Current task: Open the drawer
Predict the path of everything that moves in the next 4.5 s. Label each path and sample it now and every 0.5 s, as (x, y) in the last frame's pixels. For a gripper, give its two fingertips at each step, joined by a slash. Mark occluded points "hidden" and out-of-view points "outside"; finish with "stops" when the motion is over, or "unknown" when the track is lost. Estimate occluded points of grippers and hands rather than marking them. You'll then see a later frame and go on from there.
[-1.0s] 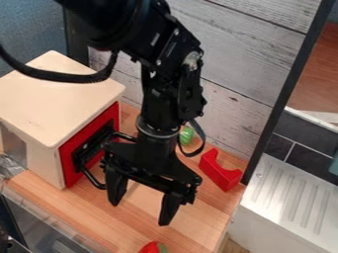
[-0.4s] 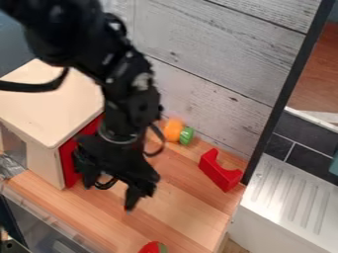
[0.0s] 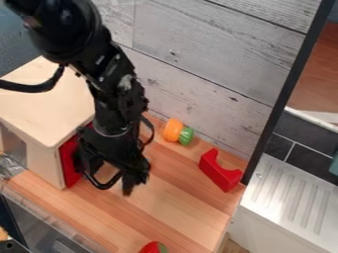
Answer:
wooden drawer with red front and black handle: (75, 137) (75, 137) (75, 137) (84, 142) (99, 150) (112, 158) (120, 162) (124, 166) (129, 168) (130, 170)
black robot gripper: (89, 176)/(126, 194) (112, 173)/(146, 191) (116, 178)/(147, 196) (128, 185)/(145, 195) (146, 196)/(158, 201) (163, 203)/(176, 209) (174, 208)/(187, 213) (177, 216)/(190, 222) (183, 218)/(197, 223) (175, 225)/(201, 233)

